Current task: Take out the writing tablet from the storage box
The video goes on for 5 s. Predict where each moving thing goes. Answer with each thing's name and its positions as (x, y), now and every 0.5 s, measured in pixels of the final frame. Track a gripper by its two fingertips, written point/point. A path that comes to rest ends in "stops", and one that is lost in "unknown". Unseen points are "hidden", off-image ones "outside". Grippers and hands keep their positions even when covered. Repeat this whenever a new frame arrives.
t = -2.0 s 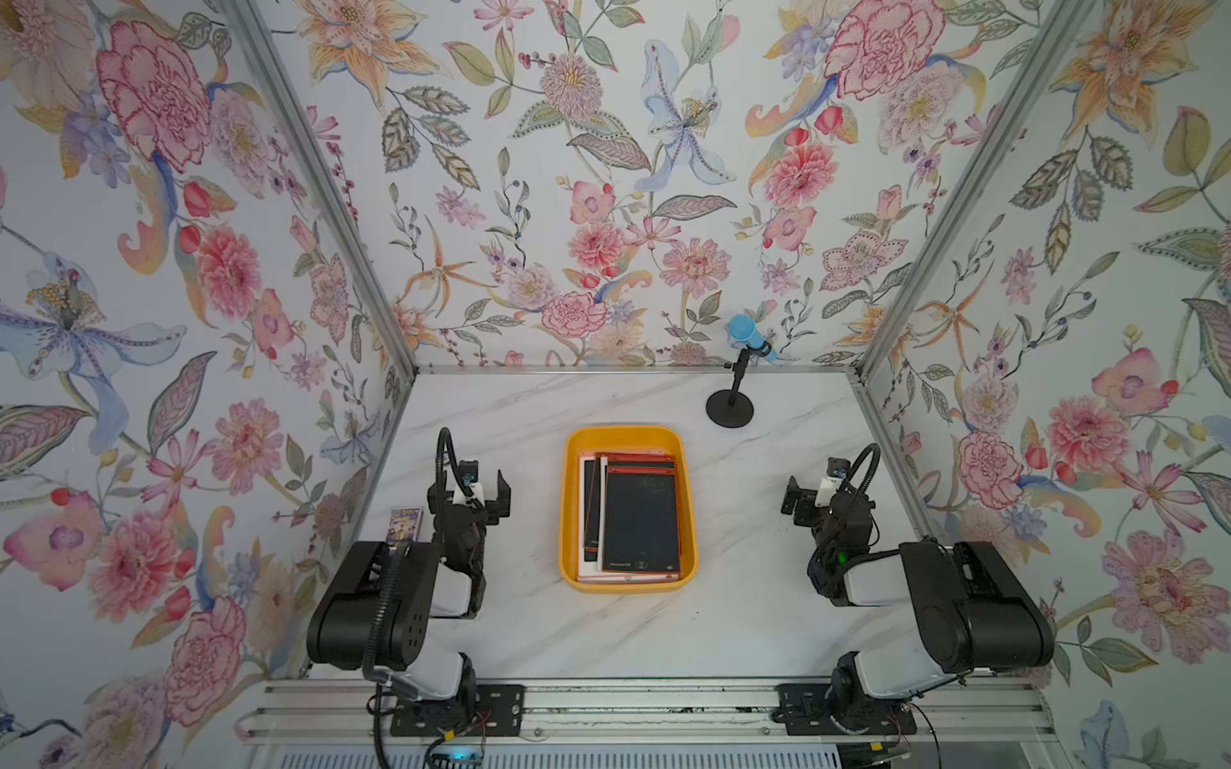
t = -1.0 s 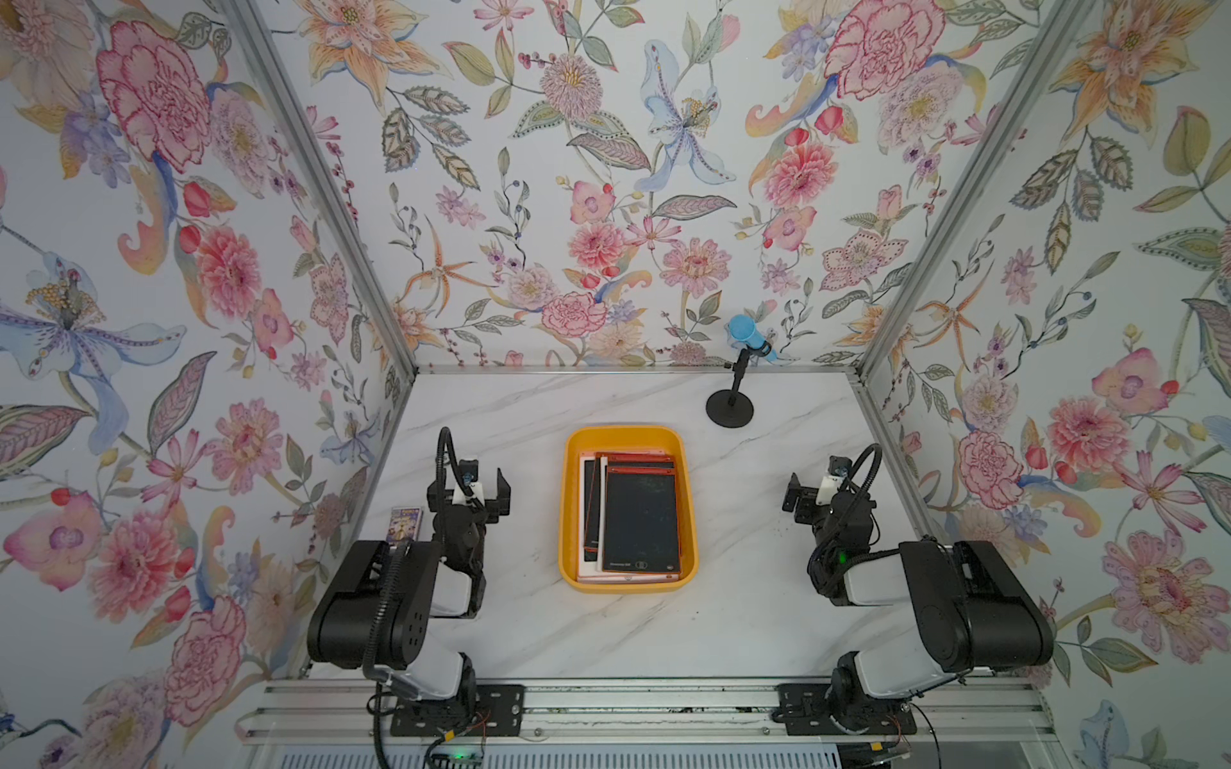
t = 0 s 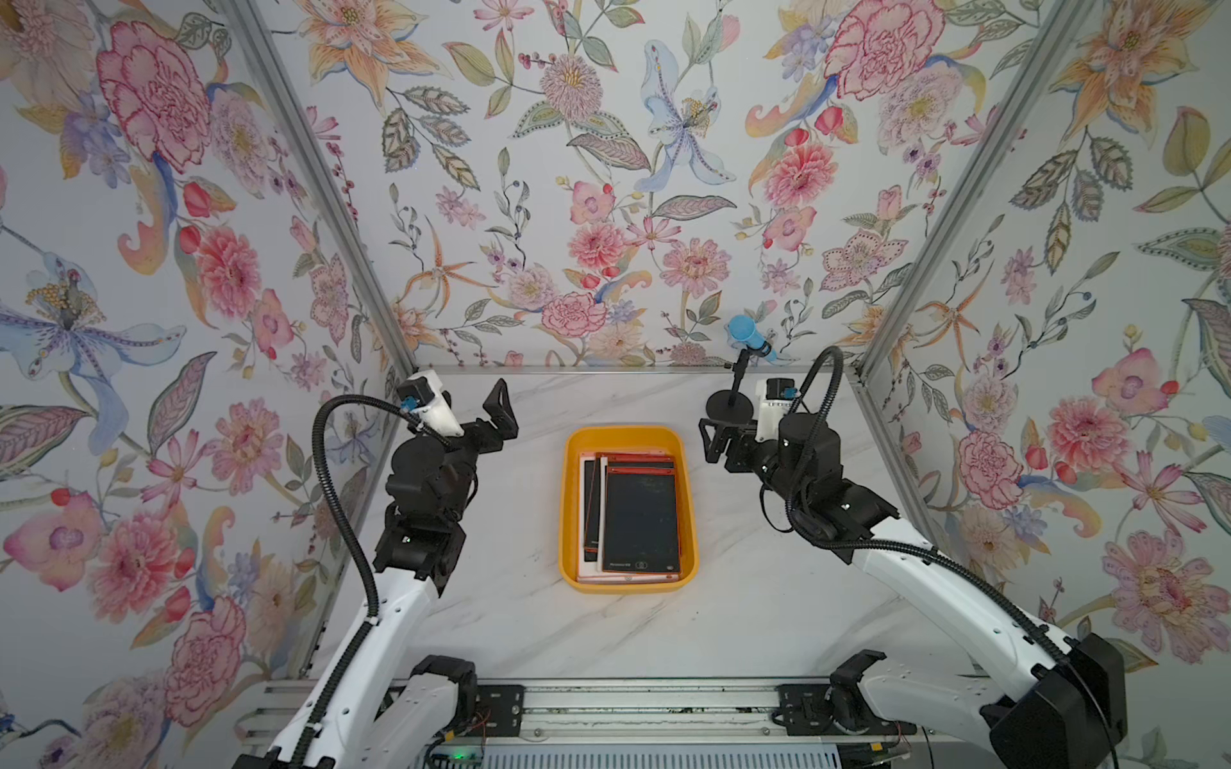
left gripper: (427, 379)/(502, 379) (498, 387)/(554, 390) (569, 396)/(607, 401) (592, 407)/(619, 411) (602, 424)/(620, 431) (605, 432)/(622, 440) stops
right gripper: (700, 419)/(742, 423) (681, 421)/(717, 424) (662, 423)/(692, 425) (710, 425)/(731, 420) (735, 444)/(751, 431) (731, 452)/(747, 436) (729, 448)/(744, 431) stops

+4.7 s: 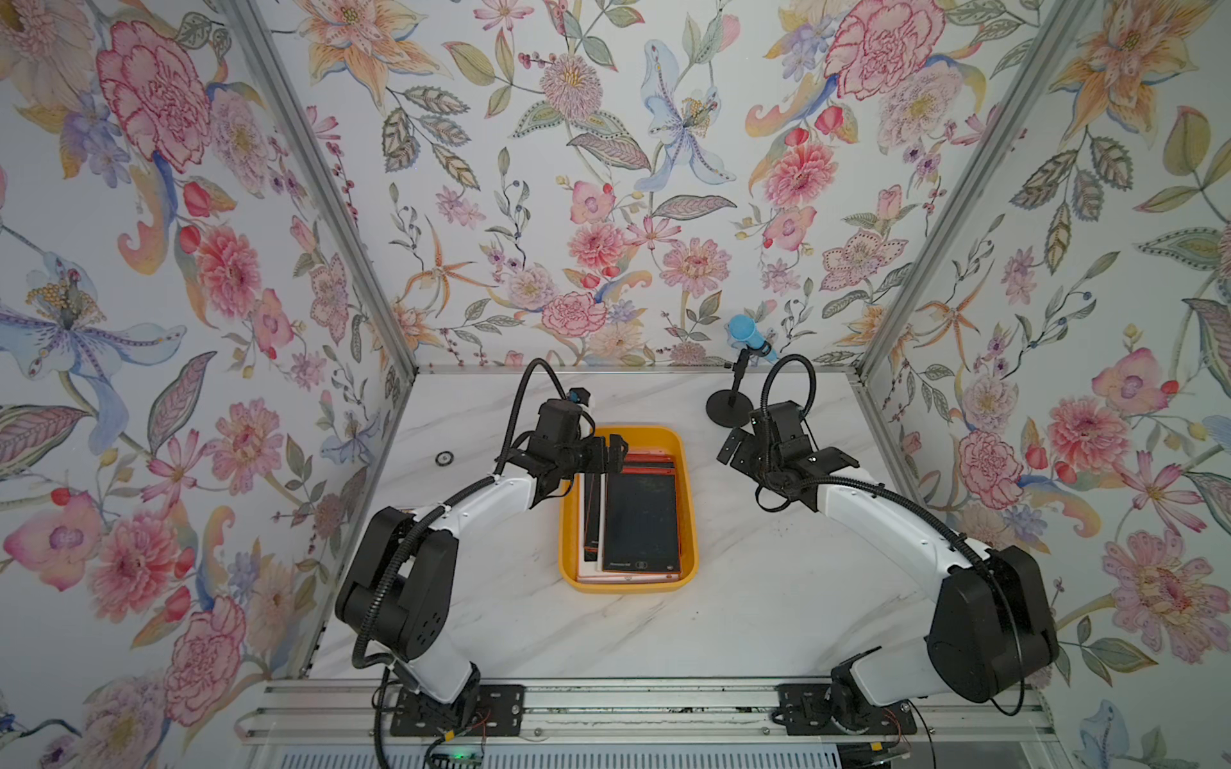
left gripper: (612, 434)/(627, 444) (614, 431)/(629, 442) (612, 431)/(628, 442) (611, 432)/(627, 442) (615, 434)/(631, 443) (624, 453)/(633, 467) (633, 474)/(638, 491) (640, 485)/(645, 500) (642, 488)/(648, 502) (651, 480)/(657, 494) (660, 471)/(666, 486)
right gripper: (721, 448)/(735, 429) (721, 448)/(737, 429) (723, 451)/(737, 431) (721, 452)/(734, 431) (716, 451)/(729, 429) (699, 461)/(710, 440) (677, 478)/(687, 457) (664, 489)/(675, 468) stops

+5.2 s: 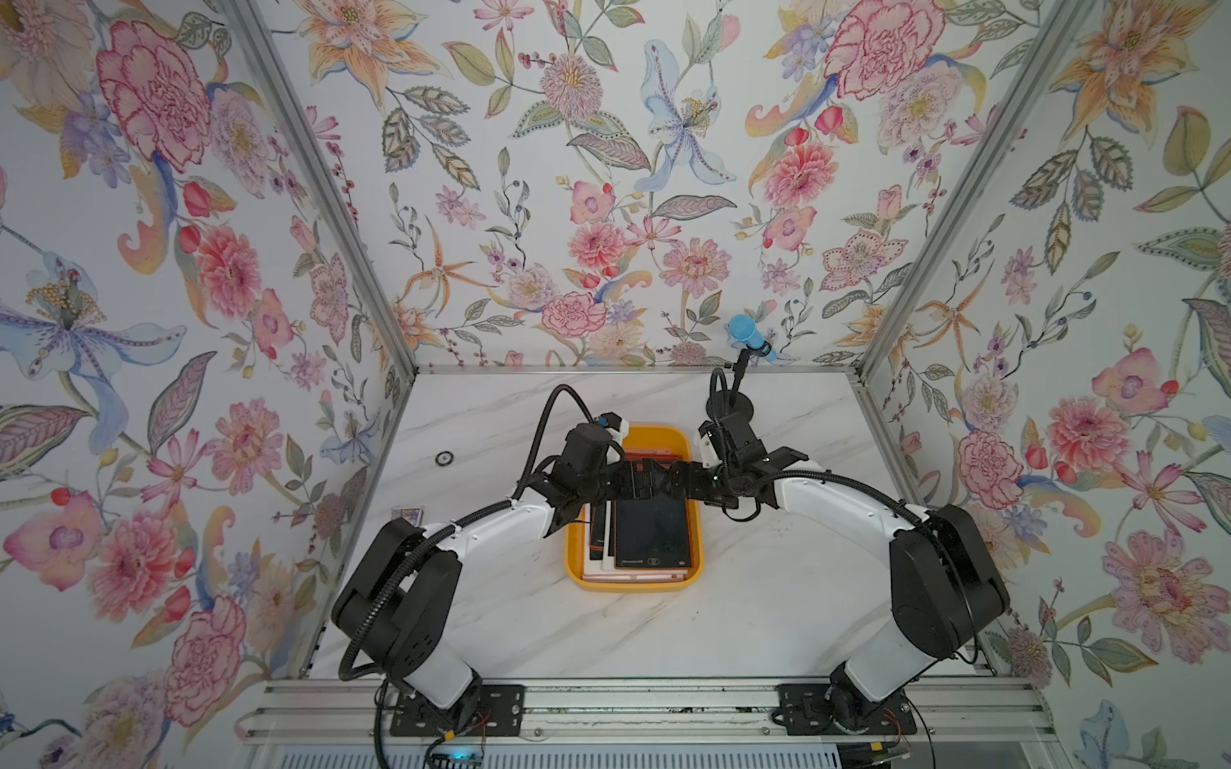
red-framed writing tablet: (652, 515) (652, 515) (652, 515) (658, 513) (664, 509) (671, 505) (674, 503) (673, 496) (664, 454) (647, 387) (626, 366)
left gripper: (664, 467)/(669, 483) (648, 486)/(654, 500) (650, 488)/(656, 502) (654, 484)/(660, 498) (659, 484)/(660, 496) (664, 483)/(660, 495) (665, 483)/(660, 493) (664, 481)/(658, 490) (650, 448)/(647, 458) (627, 399)/(629, 408) (602, 381)/(606, 391)
right gripper: (669, 483)/(679, 463) (675, 475)/(687, 454) (667, 490)/(677, 469) (664, 490)/(673, 469) (679, 481)/(693, 459) (694, 473)/(713, 450) (712, 465)/(736, 445) (725, 458)/(752, 440) (726, 441)/(758, 428) (712, 424)/(746, 411) (663, 409)/(694, 400)

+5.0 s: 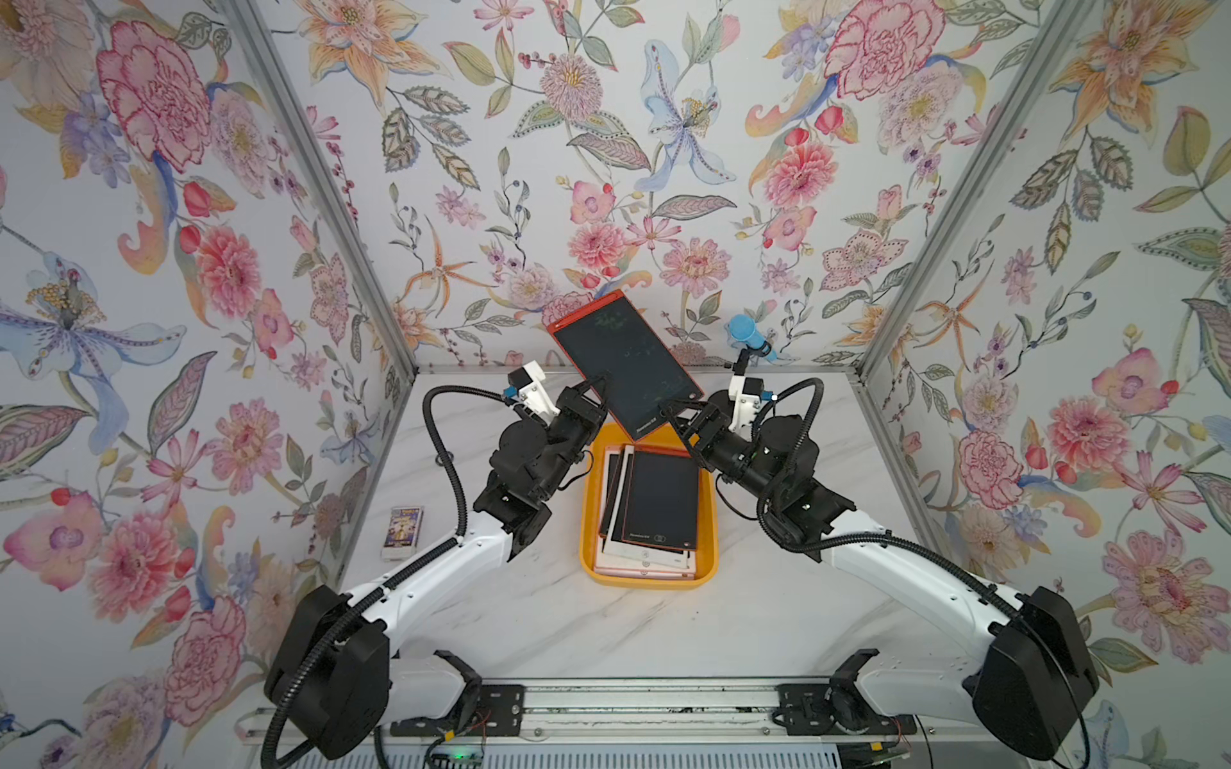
red-framed writing tablet: (625, 365) (633, 373) (636, 376) (658, 380) (706, 391) (719, 420) (710, 435) (704, 440) (706, 428) (747, 421) (802, 457)
left gripper: (602, 381)/(606, 390) (604, 386)/(610, 396) (607, 389)/(619, 396) (605, 382)/(618, 396) (608, 385)/(615, 388) (633, 394)/(637, 400) (649, 407)/(648, 418) (648, 415)/(646, 423) (650, 406)/(648, 414) (691, 404)/(690, 412) (752, 432)/(750, 442)
right gripper: (664, 409)/(694, 400) (658, 402)/(681, 400) (664, 397)/(678, 395) (694, 389)/(704, 387) (747, 381)/(757, 380) (761, 404)/(770, 402) (753, 416)/(760, 414) (747, 419)/(758, 412) (762, 416)/(770, 392) (834, 369)/(870, 362) (831, 355)/(870, 354)

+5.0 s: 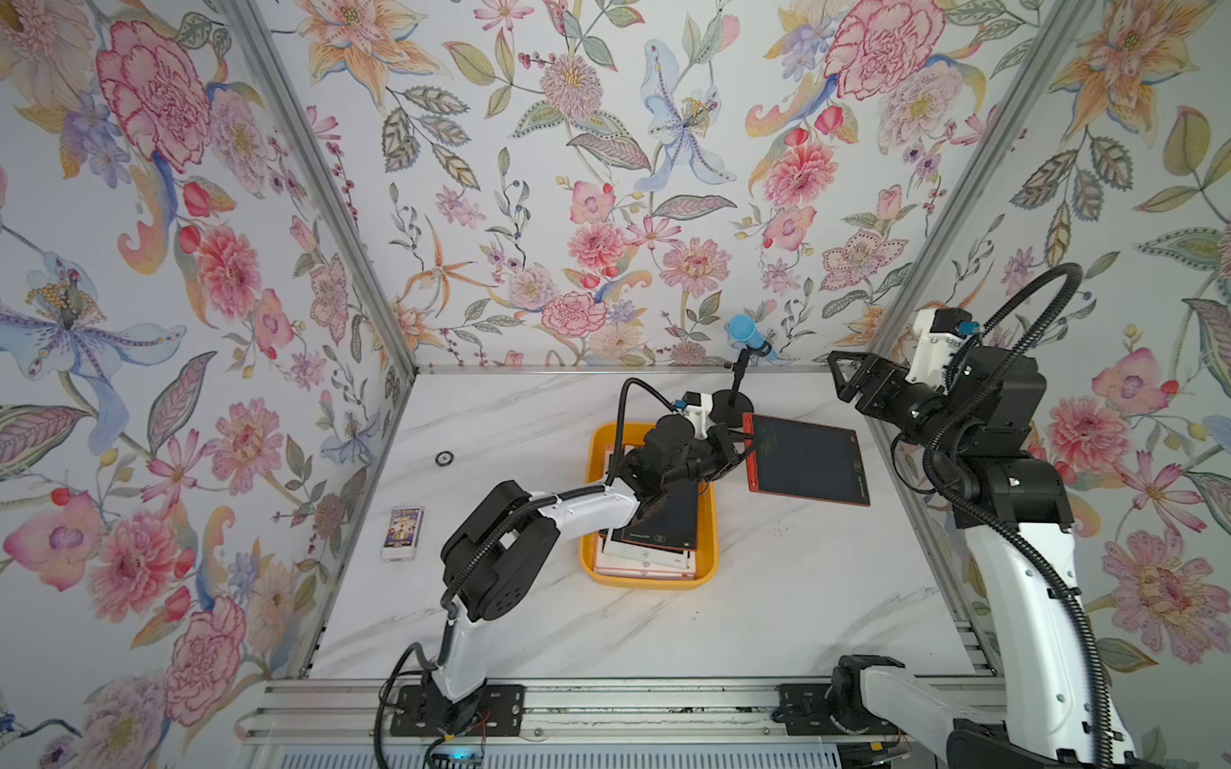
red-framed writing tablet: (806, 459) (827, 488) (823, 501) (841, 543) (867, 594) (885, 615) stops
left gripper: (756, 434)/(754, 444) (781, 463)/(781, 473) (785, 478)/(785, 487) (805, 529)/(805, 539) (819, 579)/(819, 588) (835, 602)/(835, 611) (835, 602)/(835, 613) (835, 594)/(836, 613) (807, 586)/(818, 601) (739, 575)/(766, 571) (621, 540)/(635, 546)
right gripper: (831, 354)/(869, 354) (816, 375)/(858, 375) (801, 407)/(843, 411) (780, 449)/(819, 442) (796, 500)/(825, 490) (800, 504)/(829, 496) (798, 506)/(829, 498) (795, 500)/(829, 496) (794, 482)/(837, 482) (804, 452)/(858, 456) (773, 498)/(812, 498)

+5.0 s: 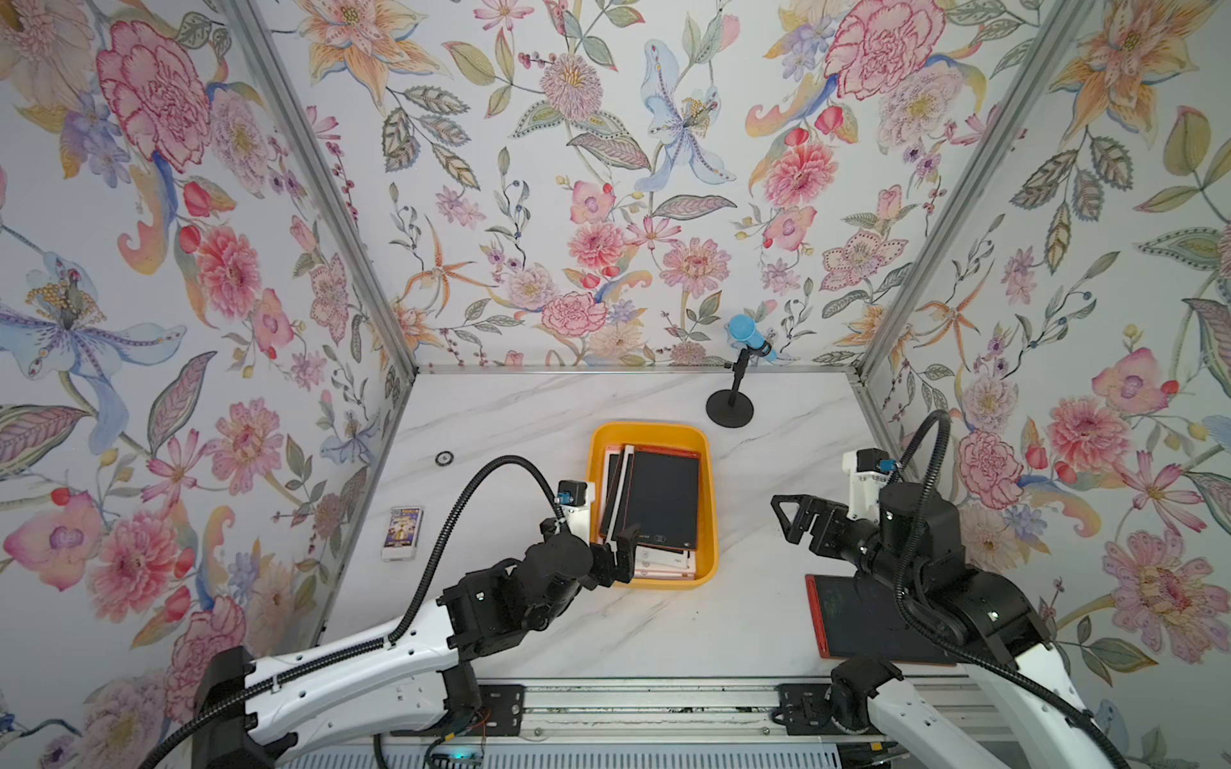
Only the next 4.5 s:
left gripper: (621, 540)/(635, 546) (633, 511)/(644, 525) (652, 515)/(665, 533) (653, 504)/(662, 519) (658, 502)/(667, 517) (669, 491)/(679, 506) (677, 482)/(689, 496) (663, 489)/(672, 505) (663, 491)/(672, 507) (680, 478)/(687, 492)
right gripper: (773, 498)/(812, 498) (733, 519)/(758, 509) (708, 531)/(731, 521) (697, 541)/(714, 526) (683, 545)/(694, 526) (671, 548)/(681, 529) (677, 538)/(687, 518) (672, 542)/(683, 523) (663, 556)/(671, 536) (669, 556)/(677, 536)

